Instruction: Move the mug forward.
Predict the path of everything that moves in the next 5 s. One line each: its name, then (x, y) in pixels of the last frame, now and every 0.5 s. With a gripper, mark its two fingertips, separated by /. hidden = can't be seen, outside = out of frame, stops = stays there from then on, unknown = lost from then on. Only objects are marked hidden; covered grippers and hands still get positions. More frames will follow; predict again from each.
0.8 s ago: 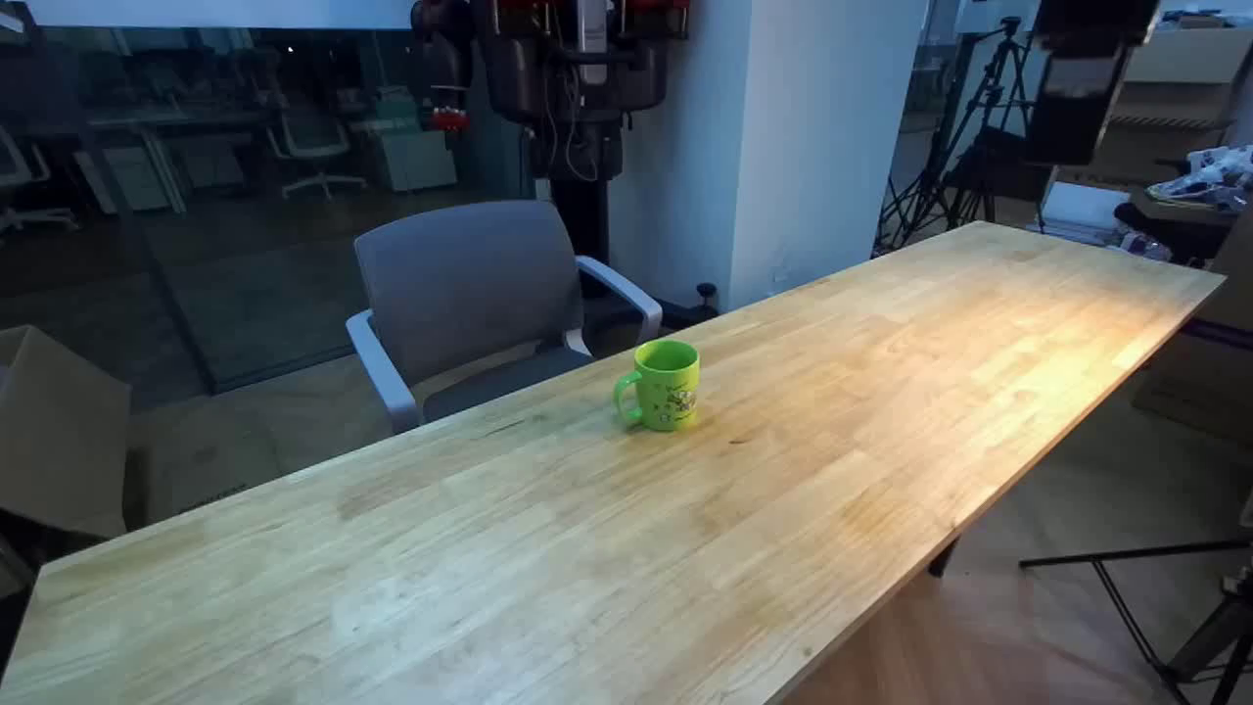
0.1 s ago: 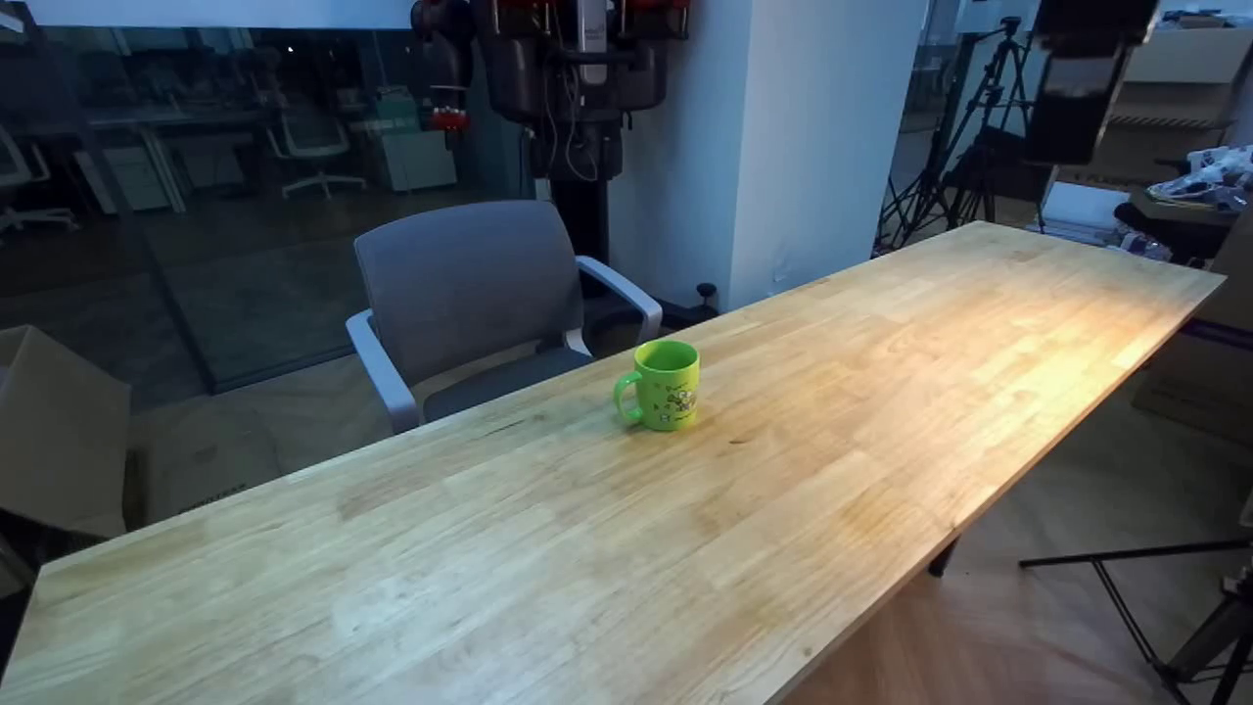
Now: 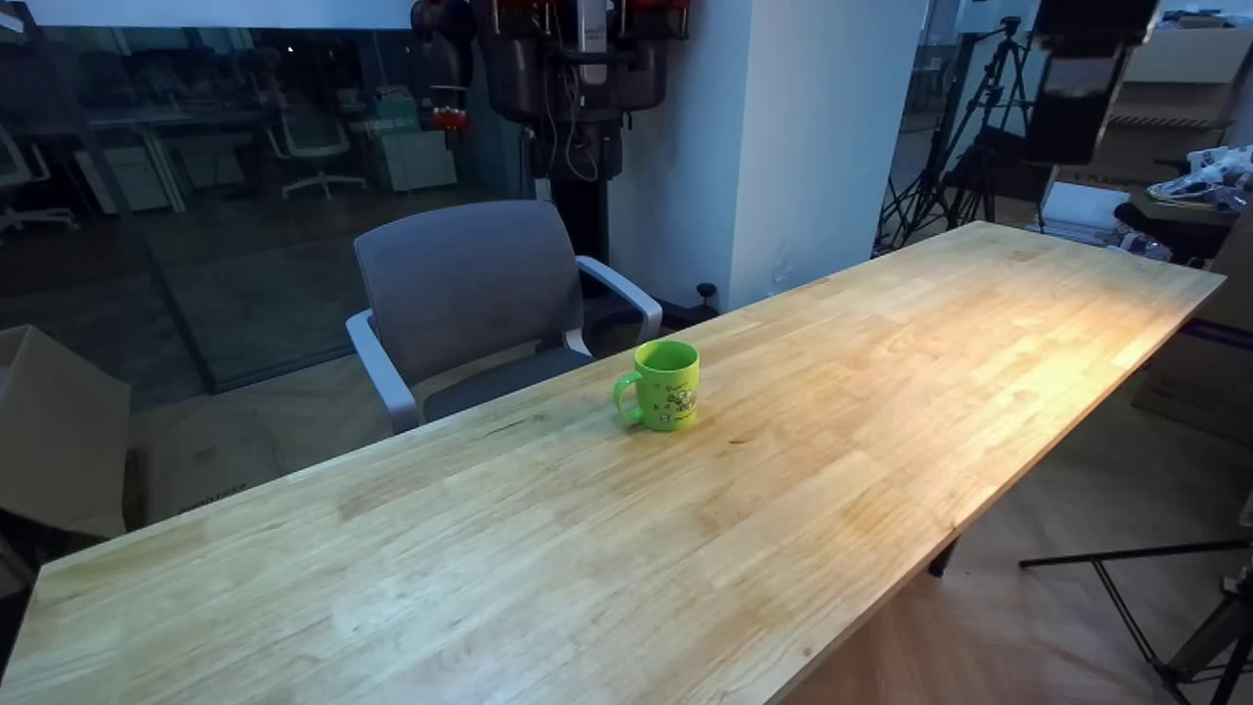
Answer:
gripper: (1081, 95)/(1051, 151) (1000, 76)/(920, 109) (945, 133)/(868, 143) (876, 200)/(812, 218) (880, 195)/(815, 210) (842, 191)/(778, 197) (767, 253)/(708, 262) (749, 266)/(691, 276) (731, 304)/(674, 319) (728, 330)/(673, 347) (736, 343)/(684, 361)

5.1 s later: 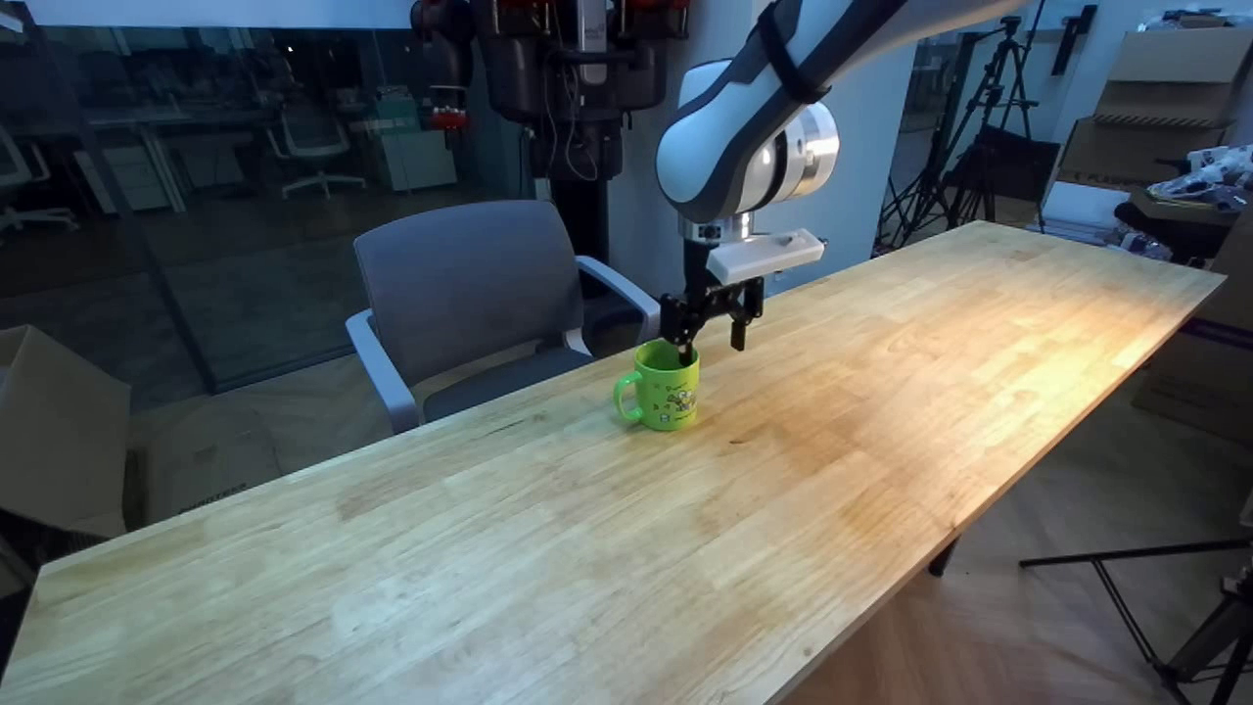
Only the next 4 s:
green mug: (662, 386) (668, 388) (673, 392) (694, 415) (715, 438) (735, 463) (748, 512) (765, 533) (771, 537)
gripper: (736, 348)/(687, 365) (717, 360)/(695, 368) (702, 366)/(697, 368) (705, 375)/(700, 378) (733, 418)/(726, 419) (783, 444)/(775, 445) (805, 502)/(796, 500) (831, 521)/(814, 516) (863, 494)/(800, 475)

